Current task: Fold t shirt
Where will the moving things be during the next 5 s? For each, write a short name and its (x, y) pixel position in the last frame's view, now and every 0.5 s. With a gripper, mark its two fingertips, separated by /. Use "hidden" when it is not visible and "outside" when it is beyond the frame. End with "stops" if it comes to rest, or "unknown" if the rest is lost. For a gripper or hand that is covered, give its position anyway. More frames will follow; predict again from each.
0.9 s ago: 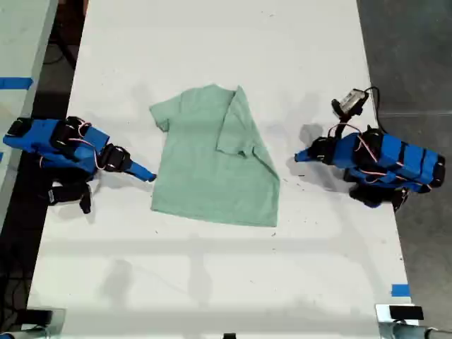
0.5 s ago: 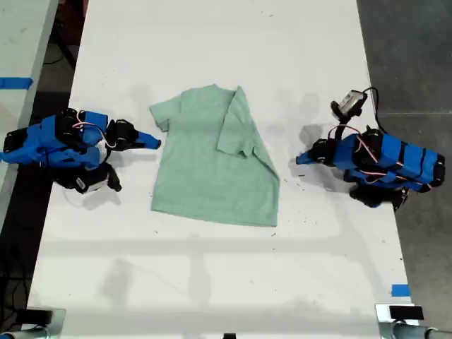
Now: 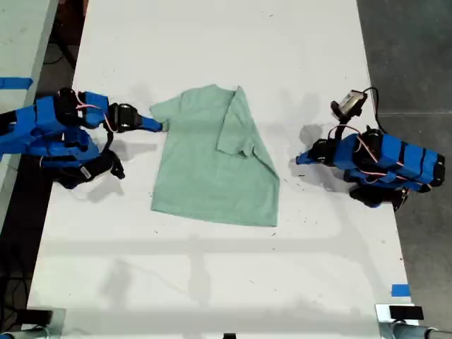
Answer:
robot's left gripper: (166, 127)/(164, 127) (166, 102)/(151, 103) (162, 104)/(149, 106) (170, 99)/(170, 99) (213, 121)/(206, 121) (188, 92)/(187, 92) (163, 150)/(163, 151) stops

